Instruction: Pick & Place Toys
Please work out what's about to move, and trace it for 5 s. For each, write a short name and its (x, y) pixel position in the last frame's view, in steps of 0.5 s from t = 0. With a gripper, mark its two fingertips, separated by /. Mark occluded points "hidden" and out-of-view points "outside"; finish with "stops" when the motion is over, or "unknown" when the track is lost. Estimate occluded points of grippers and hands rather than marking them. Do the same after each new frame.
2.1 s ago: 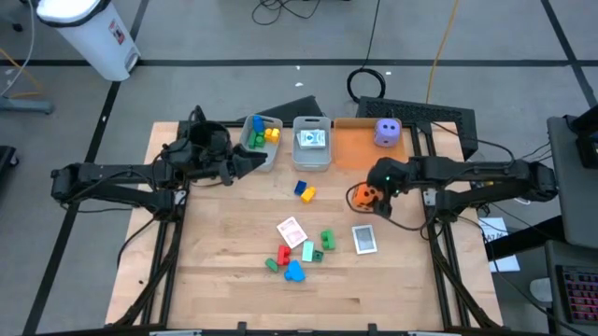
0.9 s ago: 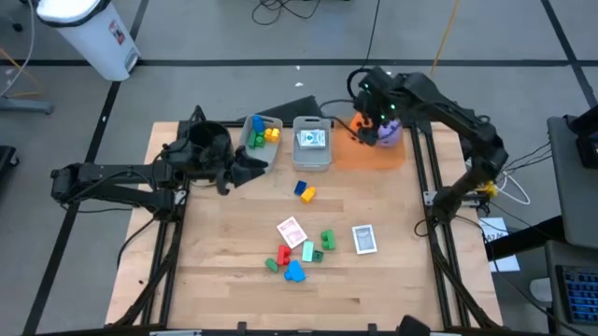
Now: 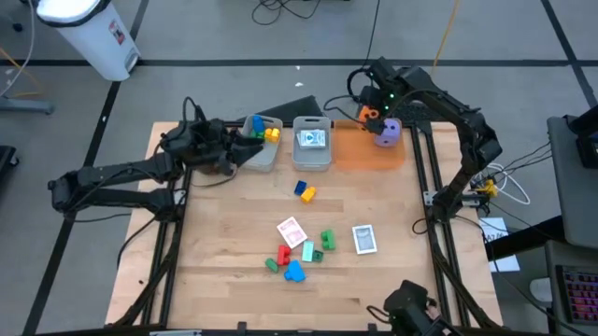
orange die: (370, 119) (360, 121) (358, 127) (358, 130) stops
robot's right gripper: (369, 127)/(377, 110) (358, 129)/(365, 113) (354, 133)/(363, 119) (353, 137)/(361, 123) stops

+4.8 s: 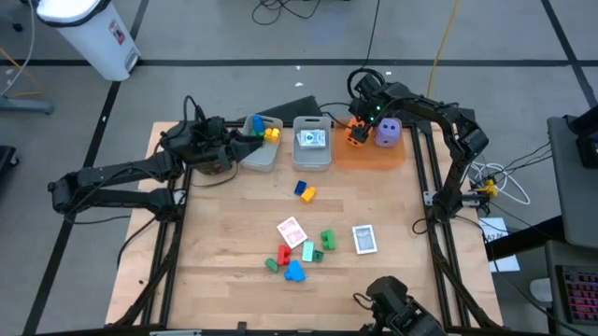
robot's left gripper: (264, 138)/(263, 143) (264, 138)/(263, 143) (265, 140)/(264, 145) (288, 134)/(290, 140) (327, 121)/(330, 127) (339, 113)/(343, 120) (347, 115)/(352, 122) (342, 117)/(347, 123) (333, 120)/(337, 127) (331, 114)/(334, 122) (330, 115)/(334, 123)

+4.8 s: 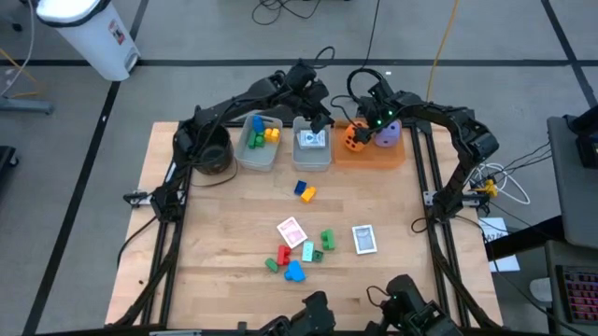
robot's left gripper: (331, 114)/(334, 122) (330, 115)/(334, 123) (331, 116)/(334, 123) (307, 105)/(309, 112) (281, 115)/(282, 123) (253, 143)/(250, 152) (260, 167)/(255, 176) (282, 179)/(279, 187) (290, 184)/(294, 192) (307, 179)/(315, 187) (301, 190)/(309, 197)
robot's right gripper: (353, 139)/(364, 129) (353, 136)/(363, 124) (354, 121)/(366, 108) (353, 111)/(365, 102) (347, 115)/(356, 103) (329, 151)/(338, 140) (315, 159)/(320, 153) (322, 195)/(329, 173) (342, 204)/(348, 181) (356, 203)/(364, 183) (358, 199)/(367, 181)

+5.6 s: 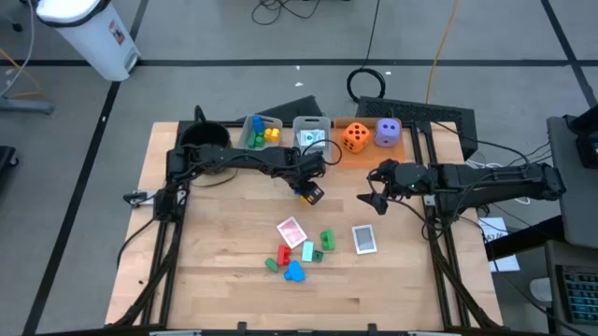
yellow toy block: (308, 194) (308, 194) (308, 194) (309, 194) (310, 194) (313, 194) (315, 195) (318, 196) (321, 197) (325, 197) (327, 198)
robot's left gripper: (304, 183)/(312, 190) (305, 186)/(312, 194) (306, 190)/(313, 197) (305, 190)/(312, 198) (307, 192)/(313, 199) (307, 192)/(313, 198) (306, 194)/(311, 200) (307, 202)/(311, 208) (310, 201)/(313, 208) (319, 194)/(321, 202) (321, 197)/(322, 204)
robot's right gripper: (357, 196)/(367, 179) (357, 195)/(367, 178) (357, 195)/(367, 178) (357, 195)/(367, 178) (357, 195)/(367, 178) (357, 195)/(367, 178) (357, 195)/(367, 178) (357, 195)/(367, 178) (357, 195)/(367, 178) (352, 198)/(362, 180) (338, 194)/(347, 174)

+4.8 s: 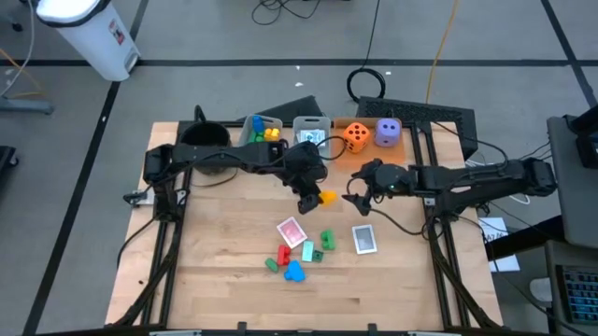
yellow toy block: (327, 198) (328, 199) (329, 200) (334, 199) (339, 194) (344, 185) (343, 184) (344, 217) (344, 232) (344, 237) (344, 237)
robot's left gripper: (321, 194)/(323, 202) (320, 197)/(322, 204) (322, 196)/(324, 204) (330, 196)/(331, 203) (331, 189)/(332, 197) (338, 183)/(338, 190) (337, 181)/(338, 188) (341, 165)/(341, 171) (339, 163)/(340, 168) (314, 158)/(319, 168) (298, 167)/(307, 177)
robot's right gripper: (342, 196)/(351, 176) (338, 201)/(344, 180) (333, 204)/(335, 183) (333, 207)/(334, 187) (333, 204)/(335, 185) (331, 200)/(332, 182) (334, 198)/(335, 180) (345, 186)/(343, 172) (345, 194)/(346, 179) (345, 198)/(347, 183) (346, 200)/(349, 184)

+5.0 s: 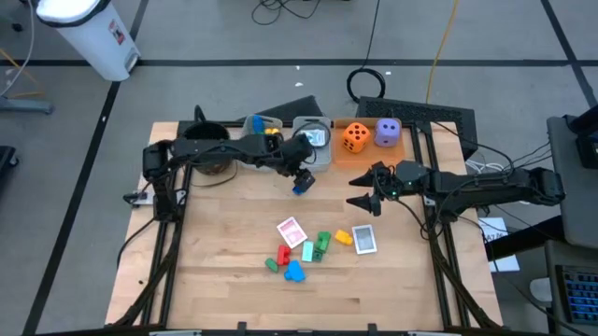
blue toy block: (300, 188) (300, 188) hidden hidden hidden hidden (315, 197) (318, 199) (322, 202) stops
robot's left gripper: (298, 167)/(307, 177) (294, 182)/(304, 192) (295, 184)/(305, 193) (297, 188)/(302, 193) (304, 184)/(308, 190) (312, 137)/(313, 142) (312, 191)/(310, 192) (322, 209)/(320, 207) (324, 209)/(323, 208) stops
robot's right gripper: (346, 200)/(349, 184) (346, 200)/(350, 186) (346, 200)/(350, 186) (346, 200)/(350, 186) (347, 200)/(349, 186) (346, 187)/(345, 171) (341, 192)/(338, 165) (332, 216)/(324, 188) (331, 215)/(324, 188) (331, 212)/(326, 194) (330, 208)/(327, 199)

